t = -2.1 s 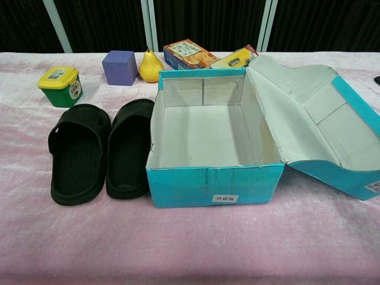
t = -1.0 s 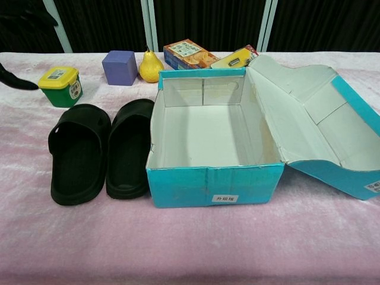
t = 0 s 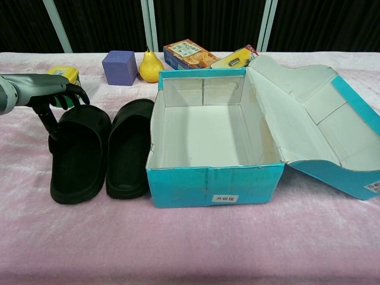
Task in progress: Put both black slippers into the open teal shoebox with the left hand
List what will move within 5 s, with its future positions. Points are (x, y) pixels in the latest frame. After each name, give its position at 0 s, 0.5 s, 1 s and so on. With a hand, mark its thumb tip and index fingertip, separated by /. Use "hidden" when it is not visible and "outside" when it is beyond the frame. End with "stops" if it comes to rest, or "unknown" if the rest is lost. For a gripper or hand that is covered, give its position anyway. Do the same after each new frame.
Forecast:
black slipper: (80, 154) (80, 154) (77, 149) (73, 118) (126, 87) (211, 62) (246, 93) (246, 110) (248, 119) (247, 134) (247, 132)
teal shoebox: (255, 134) (255, 134) (256, 134) (256, 134) (256, 134) (256, 134) (256, 134) (257, 135) (258, 139) (261, 147) (260, 145)
left robot hand: (67, 141)/(88, 104) (68, 139)/(90, 107) (69, 128)/(87, 100) (65, 95)/(80, 67) (113, 65)/(125, 33) (192, 40)/(200, 1) (229, 72)/(237, 28) (232, 97)/(237, 53) (235, 111)/(242, 69) (229, 127)/(242, 90) (247, 109)/(247, 67)

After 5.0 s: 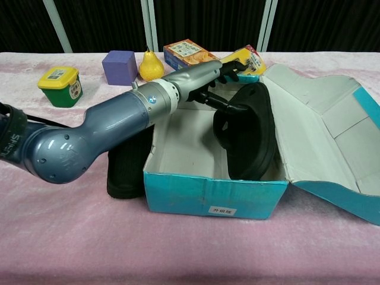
left robot hand: (247, 109)/(247, 67) (228, 116)/(236, 64) (214, 121)/(239, 60) (223, 98)/(246, 61) (238, 88)/(255, 79) (244, 100)/(258, 91) (247, 113)/(259, 91) (249, 113)/(260, 53) (172, 85)/(189, 14) (122, 112)/(135, 61) (135, 132)/(151, 90)

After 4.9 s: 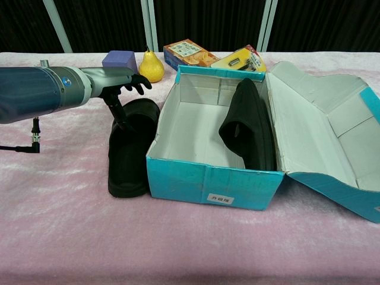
black slipper: (251, 128) (251, 128) (252, 129) (253, 129) (253, 129) (253, 129) (252, 130) (251, 131) (246, 133) (245, 134) (271, 123)
black slipper: (133, 147) (133, 147) (134, 149) (128, 133) (124, 93) (183, 84) (213, 94) (216, 114) (209, 125) (204, 135) (221, 123)
teal shoebox: (262, 139) (262, 139) (263, 139) (264, 139) (264, 139) (264, 139) (263, 140) (262, 142) (262, 142) (266, 142) (273, 132)
left robot hand: (134, 132)/(150, 88) (138, 133)/(156, 97) (141, 127)/(158, 106) (133, 102)/(150, 87) (123, 56)/(144, 37) (179, 43)/(202, 19) (209, 57)/(232, 30) (213, 85)/(239, 56) (205, 100)/(231, 70) (208, 118)/(223, 85) (226, 102)/(220, 72)

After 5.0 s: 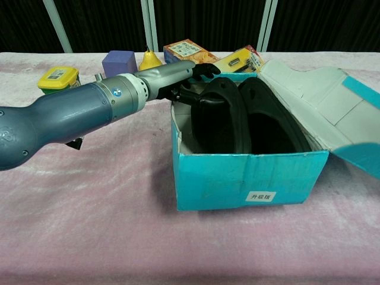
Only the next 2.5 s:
black slipper: (271, 123) (265, 129) stops
black slipper: (221, 123) (218, 131) stops
left robot hand: (226, 102)/(220, 72) (224, 90)/(216, 64) (225, 65)/(218, 64) (236, 97)/(231, 90) (237, 93)/(229, 87) (173, 3)/(166, 0)

